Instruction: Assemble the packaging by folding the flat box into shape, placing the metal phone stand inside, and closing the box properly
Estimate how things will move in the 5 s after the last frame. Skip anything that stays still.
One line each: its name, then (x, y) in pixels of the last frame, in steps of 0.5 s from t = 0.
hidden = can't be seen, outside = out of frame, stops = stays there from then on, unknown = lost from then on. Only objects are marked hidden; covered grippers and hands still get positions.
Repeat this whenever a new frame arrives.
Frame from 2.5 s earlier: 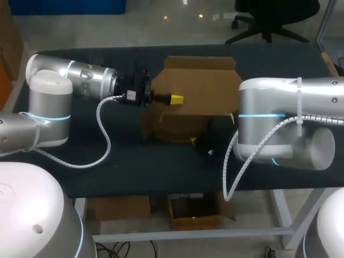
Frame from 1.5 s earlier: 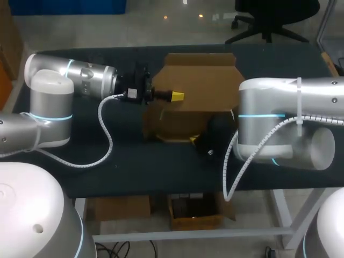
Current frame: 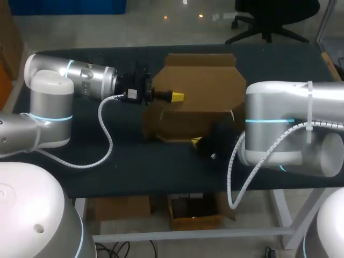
robot's right gripper: (198, 142) (215, 146) (243, 146) (267, 145) (268, 139) (260, 132) (255, 126) (248, 124) (247, 125) (245, 128) (241, 131)

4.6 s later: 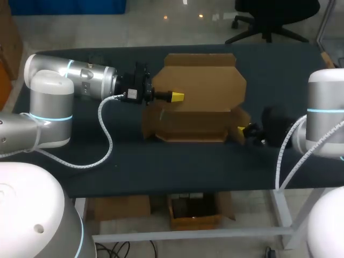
robot's right gripper: (244, 128) (241, 132) (235, 135) (229, 136) (229, 139) (238, 144) (250, 144) (258, 140) (256, 132) (248, 128) (242, 128)

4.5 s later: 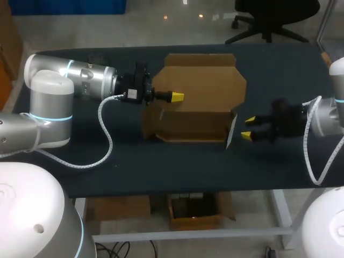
robot's right gripper: (248, 128) (242, 128) (238, 128) (232, 127) (230, 127) stops

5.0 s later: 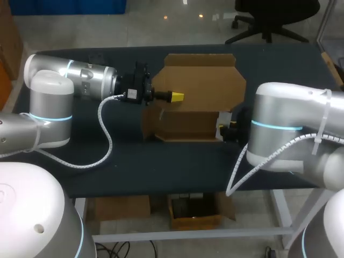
brown cardboard box: (195, 100) (195, 100) (195, 100) (195, 100) (195, 100) (195, 100) (198, 102) (211, 109) (221, 103) (231, 94) (237, 83)
robot's left gripper: (179, 95) (179, 95) (179, 95) (179, 95) (179, 95) (179, 95) (177, 95) (169, 102) (154, 111) (144, 107) (138, 102)
robot's right gripper: (229, 126) (227, 125) (227, 125) (227, 125) (228, 125) (229, 125) (227, 127) (242, 122) (244, 116) (243, 110) (243, 107)

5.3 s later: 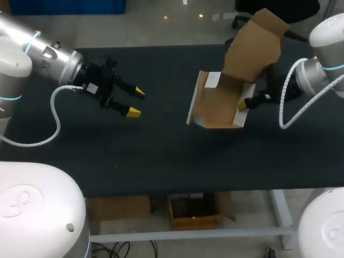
brown cardboard box: (238, 75) (229, 71) (220, 74) (212, 81) (205, 89) (202, 99) (200, 108) (199, 111) (198, 114) stops
robot's left gripper: (138, 103) (144, 97) (140, 97) (138, 96) stops
robot's right gripper: (243, 107) (246, 105) (249, 108) (249, 110) (245, 118) (242, 125) (241, 131) (239, 132) stops

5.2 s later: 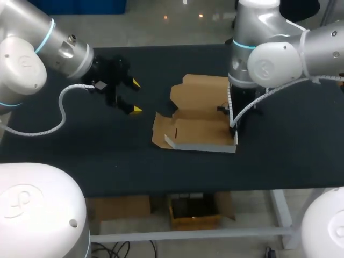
robot's right gripper: (238, 133) (237, 132) (237, 133) (237, 133) (236, 132) (235, 131) (231, 131) (233, 132) stops

